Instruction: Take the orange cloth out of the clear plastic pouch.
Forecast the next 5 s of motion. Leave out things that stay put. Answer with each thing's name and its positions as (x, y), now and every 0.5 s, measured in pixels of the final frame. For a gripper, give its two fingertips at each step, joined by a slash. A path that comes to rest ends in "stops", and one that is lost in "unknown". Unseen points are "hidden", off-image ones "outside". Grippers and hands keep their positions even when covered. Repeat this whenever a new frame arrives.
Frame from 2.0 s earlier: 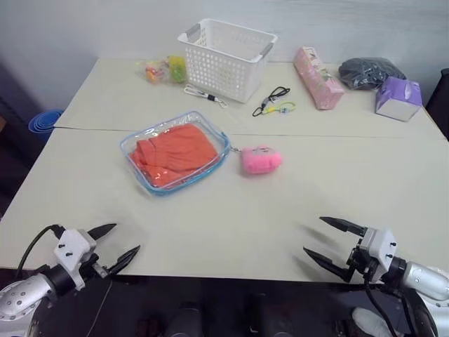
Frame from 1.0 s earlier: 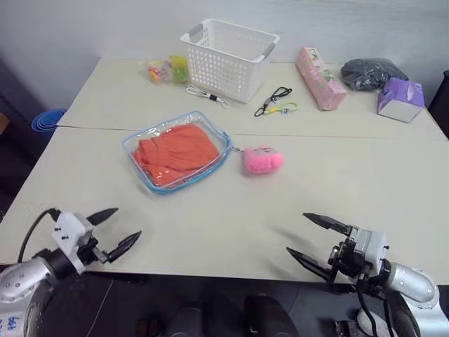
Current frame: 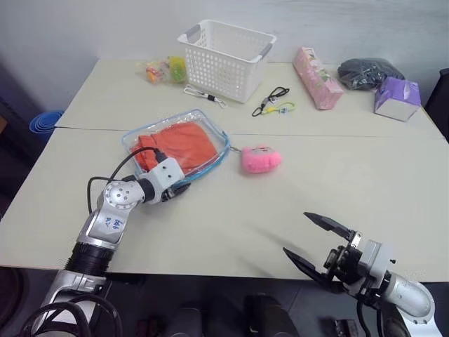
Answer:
clear plastic pouch with blue trim: (176, 150) (209, 148) (272, 177) (271, 177) (270, 177) (267, 177) (261, 179) (260, 180) (258, 178) (255, 175) (257, 172)
orange cloth: (174, 150) (206, 150) (266, 177) (265, 177) (265, 177) (262, 177) (255, 179) (254, 180) (253, 178) (250, 175) (252, 173)
pink plush keychain: (262, 160) (278, 166) (347, 210) (349, 209) (351, 208) (339, 211) (296, 229) (285, 241) (284, 242) (283, 239) (280, 235)
left gripper: (184, 174)/(191, 183) (205, 174)/(208, 178) (260, 204)/(260, 208) (238, 203)/(241, 218) (216, 203)/(221, 228) (204, 203)/(210, 235) (208, 206)/(213, 239) (206, 204)/(209, 238) (209, 201)/(214, 235) (222, 199)/(227, 235) (244, 201)/(247, 234)
right gripper: (303, 213)/(283, 247) (324, 216)/(301, 249) (355, 240)/(330, 272) (357, 227)/(339, 251) (359, 213)/(348, 230) (348, 207)/(341, 223) (301, 223)/(299, 247) (300, 220)/(297, 258) (312, 213)/(311, 244) (302, 203)/(305, 218) (300, 194)/(305, 199)

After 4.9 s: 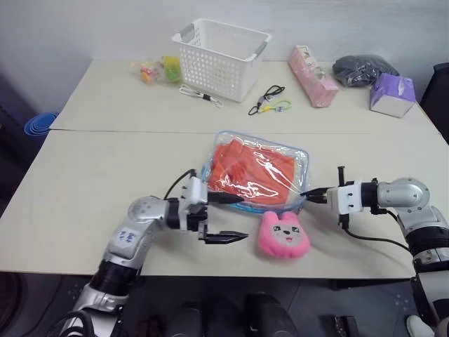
clear plastic pouch with blue trim: (256, 172) (259, 172) (262, 171) (262, 172) (255, 174) (260, 176) (261, 176) (265, 174) (271, 169) (275, 172) (277, 173)
orange cloth: (251, 173) (254, 172) (256, 171) (256, 171) (250, 173) (255, 175) (256, 175) (259, 173) (264, 169) (268, 173) (271, 174)
pink plush keychain: (283, 236) (265, 229) (246, 222) (206, 205) (163, 183) (164, 177) (166, 177) (169, 179) (173, 183) (176, 180) (183, 178)
left gripper: (245, 199)/(248, 235) (239, 208)/(242, 230) (234, 216)/(236, 225) (200, 202)/(204, 207) (158, 176)/(162, 184) (146, 154)/(156, 182) (202, 165)/(203, 196) (233, 176)/(230, 198) (238, 183)/(239, 191) (263, 185)/(266, 204) (245, 180)/(242, 204)
right gripper: (300, 194)/(304, 199) (301, 196)/(306, 200) (303, 198)/(307, 202) (304, 201)/(307, 207) (306, 202)/(306, 213) (324, 206)/(316, 238) (323, 209)/(305, 243) (318, 214)/(296, 246) (316, 219)/(295, 251) (329, 225)/(307, 257) (330, 227)/(306, 258)

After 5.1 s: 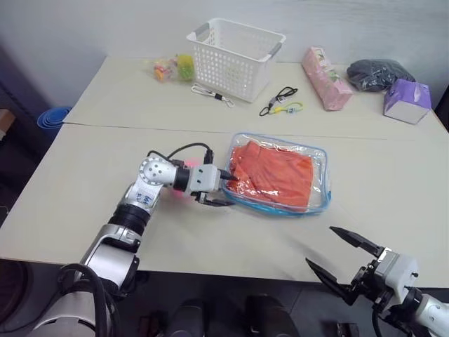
clear plastic pouch with blue trim: (277, 173) (276, 173) (278, 173) (278, 173) (273, 172) (269, 170) (267, 168) (265, 162) (260, 164) (253, 166) (250, 166)
orange cloth: (271, 174) (269, 174) (270, 175) (269, 174) (266, 172) (262, 171) (264, 180) (271, 204) (309, 204) (363, 190) (363, 192)
pink plush keychain: (184, 178) (183, 178) (185, 179) (185, 180) (186, 179) (186, 179) (186, 178) (186, 178) (185, 180) (183, 182) (177, 183)
left gripper: (239, 179)/(235, 204) (243, 191)/(241, 199) (249, 186)/(249, 190) (253, 182)/(254, 186) (253, 184)/(254, 187) (253, 185)/(254, 188) (250, 181)/(250, 185) (240, 171)/(242, 174) (234, 175)/(235, 178) (221, 186)/(222, 193) (173, 198)/(179, 223)
right gripper: (329, 227)/(305, 258) (323, 228)/(299, 259) (296, 220)/(275, 250) (278, 194)/(259, 218) (270, 188)/(255, 207) (261, 182)/(251, 195) (261, 191)/(257, 196) (274, 212)/(271, 216) (331, 214)/(328, 220) (380, 208)/(373, 220) (355, 216)/(342, 245)

